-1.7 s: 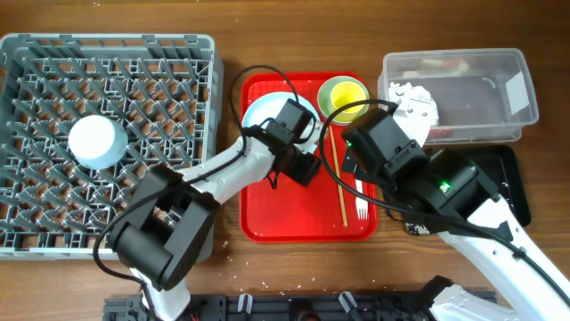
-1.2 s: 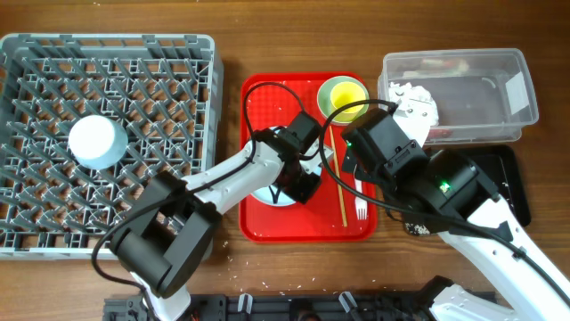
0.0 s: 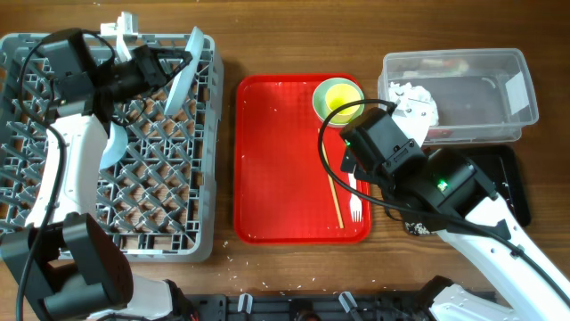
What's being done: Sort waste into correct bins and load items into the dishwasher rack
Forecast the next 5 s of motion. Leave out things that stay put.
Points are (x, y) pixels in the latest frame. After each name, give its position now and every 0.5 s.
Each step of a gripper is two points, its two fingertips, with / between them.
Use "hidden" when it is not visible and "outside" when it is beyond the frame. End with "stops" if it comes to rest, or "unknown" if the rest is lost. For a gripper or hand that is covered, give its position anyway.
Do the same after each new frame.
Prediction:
light blue plate: (183, 71) (191, 81) (199, 91) (202, 95) stops
wooden chopstick: (330, 178) (330, 178) (330, 178) (330, 178) (330, 178) (330, 178) (330, 179) (327, 181) (313, 191) (261, 161) (197, 120)
robot's left gripper: (190, 57)/(190, 57) (187, 54)/(187, 54) (164, 79)/(182, 55) (173, 179)/(209, 153) (229, 193)/(273, 181) (258, 202)/(305, 191) (296, 171)/(337, 166) (310, 179)/(330, 181) (313, 190)/(313, 190) (305, 188)/(305, 188) (159, 141)/(159, 141)
robot's right gripper: (359, 145)/(412, 158) (358, 145)/(411, 157) (358, 145)/(411, 157) (358, 145)/(411, 157) (358, 145)/(411, 157) (395, 118)/(444, 141) (412, 119)/(464, 140) stops

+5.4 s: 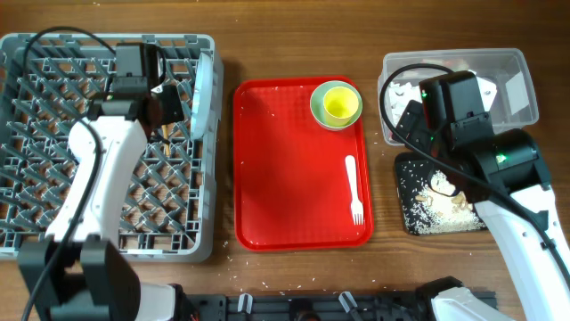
wooden chopstick: (164, 107) (170, 128) stops
white plastic fork: (354, 190) (354, 190) (354, 190) (354, 190) hidden hidden hidden hidden hidden hidden (342, 200)
robot's left gripper: (161, 107)/(161, 107) (152, 118)/(176, 116) (184, 135)/(218, 133) (317, 188)/(346, 186) (343, 190)/(367, 193) (341, 193)/(363, 195) (338, 193)/(361, 196) (337, 191)/(354, 193) (341, 197)/(342, 197) (333, 209)/(337, 209) (327, 221)/(343, 223)

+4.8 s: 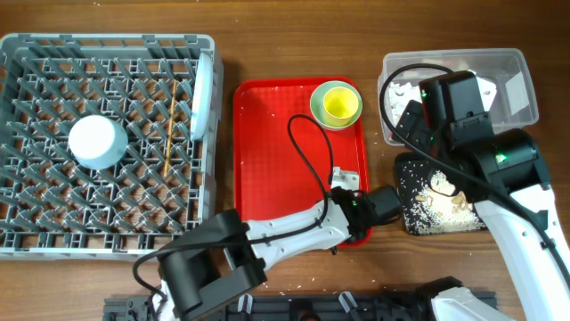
white plastic fork: (342, 201) (341, 200) (337, 197) (331, 194) (332, 198) (332, 197) (319, 198) (253, 159) (168, 104) (155, 91) (162, 110)
robot's left gripper: (325, 216)/(346, 219) (329, 225)/(341, 226) (330, 225)/(336, 226) (317, 212)/(339, 213) (324, 225)/(347, 225) (326, 222)/(338, 222) (328, 223)/(329, 223) (282, 192)/(282, 192) (165, 130)/(165, 130) (169, 122)/(169, 122) (165, 132)/(169, 132)

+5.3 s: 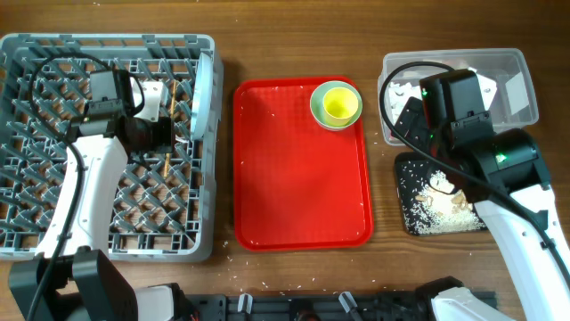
robot's left gripper: (165, 136)/(170, 136) (127, 138)/(176, 138) (131, 202)/(178, 183) (132, 205)/(178, 185) (133, 205)/(179, 185) (133, 205)/(179, 185) (133, 205)/(179, 185) (133, 205)/(179, 185) (148, 207)/(188, 184) (224, 196)/(251, 192) (264, 164)/(314, 168)
robot's right gripper: (411, 115)/(462, 137) (411, 115)/(462, 137) (411, 115)/(462, 137) (411, 115)/(462, 137) (411, 115)/(462, 137) (359, 111)/(398, 137) (383, 133)/(426, 159) (460, 148)/(503, 186) (461, 146)/(504, 184) (461, 138)/(503, 177) (461, 137)/(503, 176)

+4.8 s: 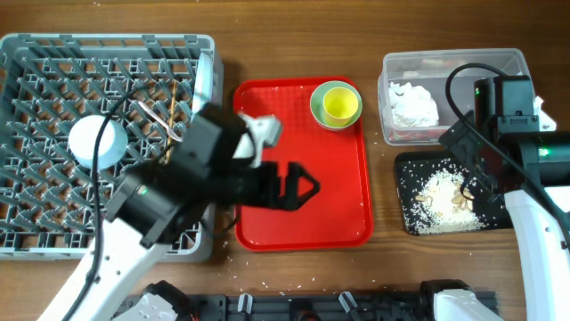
yellow cup: (340, 104) (340, 104) (340, 104) hidden hidden hidden hidden hidden hidden hidden (84, 113)
robot's left gripper: (273, 185)/(314, 189) (278, 134)/(328, 141) (339, 95)/(376, 108) (344, 109)/(371, 124) (342, 114)/(360, 125) (346, 113)/(357, 120) (344, 115)/(348, 117) (349, 105)/(349, 105) (318, 94)/(318, 94) (155, 80)/(155, 80) (78, 101)/(78, 101)

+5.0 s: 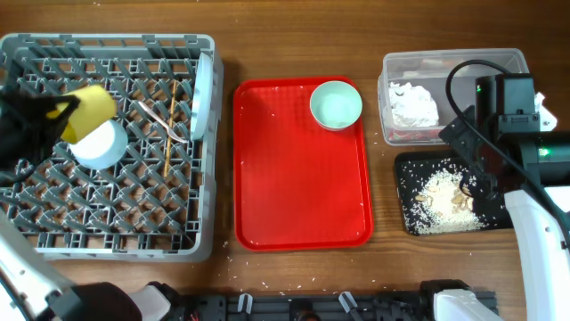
light blue plate: (202, 95) (202, 95) (202, 95) (202, 95) (202, 95) (202, 95) (202, 95) (199, 96) (192, 97) stops
white plastic fork: (163, 121) (163, 121) (163, 121) (163, 121) (163, 121) (163, 121) (163, 121) (160, 123) (154, 127) stops
yellow cup: (84, 113) (75, 131) (72, 128) (84, 138) (99, 151) (107, 167) (104, 179) (102, 188) (98, 193) (98, 197) (97, 205)
grey dishwasher rack: (105, 147) (105, 147) (105, 147) (105, 147) (105, 147) (105, 147) (105, 147) (103, 150) (99, 155) stops
light blue bowl: (98, 142) (98, 142) (98, 142) (98, 142) (98, 142) (98, 142) (98, 142) (95, 145) (90, 151) stops
robot's left gripper: (78, 101)/(78, 101) (59, 121)/(59, 121) (57, 119)/(57, 119) (79, 135)/(78, 135) (87, 142)/(87, 142) (98, 155)/(98, 155) (94, 176)/(91, 172) (93, 196)/(85, 183) (95, 215)/(66, 180) (82, 207)/(55, 169) (53, 220)/(36, 174)

